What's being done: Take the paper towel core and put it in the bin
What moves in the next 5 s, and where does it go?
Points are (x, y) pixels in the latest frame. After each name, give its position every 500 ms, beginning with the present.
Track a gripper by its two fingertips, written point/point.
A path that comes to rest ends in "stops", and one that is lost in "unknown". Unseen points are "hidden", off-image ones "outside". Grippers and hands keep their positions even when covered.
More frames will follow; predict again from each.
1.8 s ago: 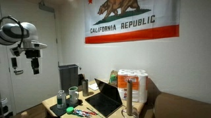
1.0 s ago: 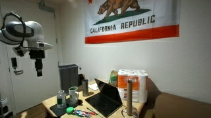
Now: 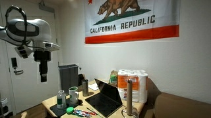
gripper: (45, 81)/(44, 81) (62, 86)/(59, 87) (78, 88)/(72, 88) (91, 82)/(84, 84) (99, 82)/(90, 85) (106, 88)/(96, 89) (125, 95)/(113, 95) (131, 87)/(120, 89) (133, 83)/(122, 85) stops

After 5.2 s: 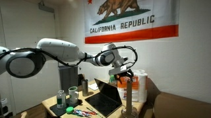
brown cardboard paper towel core: (129, 98) (129, 98) (129, 98) (129, 98) (129, 98) (129, 98) (128, 98) (128, 98) (128, 98) (128, 96) (129, 93)
gripper: (132, 81)/(122, 83) (130, 80)/(121, 82) (130, 80)/(121, 82) (130, 80)/(120, 82) (130, 81)/(120, 83) (129, 80)/(119, 82) (128, 82)/(118, 84) (128, 84)/(119, 85) (127, 86)/(124, 86) (126, 86)/(126, 86) (126, 81)/(126, 81)

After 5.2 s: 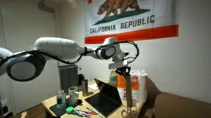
brown cardboard paper towel core: (129, 91) (127, 85) (126, 79) (125, 73) (125, 68) (125, 63) (121, 56) (115, 49) (107, 45) (96, 49) (88, 52)
gripper: (126, 78)/(126, 78) (124, 72)/(124, 72) (122, 66)/(122, 66) (121, 59)/(120, 59) (120, 55)/(119, 55) (118, 50)/(117, 50) (115, 46)/(115, 46) (111, 39)/(110, 39) (100, 36)/(100, 36) (91, 40)/(91, 40) (82, 45)/(82, 45)

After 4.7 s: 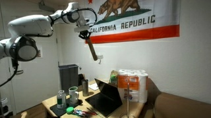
brown cardboard paper towel core: (92, 50) (85, 53) (78, 54) (71, 55) (70, 55) (73, 54) (75, 51) (75, 48) (73, 48) (71, 50) (69, 51)
gripper: (88, 42)/(87, 42) (80, 45)/(80, 46) (75, 45)/(75, 45) (66, 46)/(66, 46) (65, 47)/(64, 47) (69, 46)/(68, 46) (70, 44)/(70, 44) (70, 40)/(70, 40) (68, 40)/(67, 40) (67, 43)/(67, 43) (66, 44)/(65, 44)

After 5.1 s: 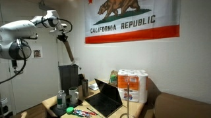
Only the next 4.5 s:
brown cardboard paper towel core: (69, 51) (66, 53) (65, 55) (65, 59) (64, 66) stops
gripper: (65, 44)/(65, 44) (63, 45)/(63, 45) (62, 47)/(62, 47) (64, 49)/(64, 49) (67, 52)/(65, 51) (69, 52)/(64, 50) (70, 51)/(64, 50) (69, 49)/(64, 49) (66, 47)/(60, 46) (64, 46)/(58, 46)

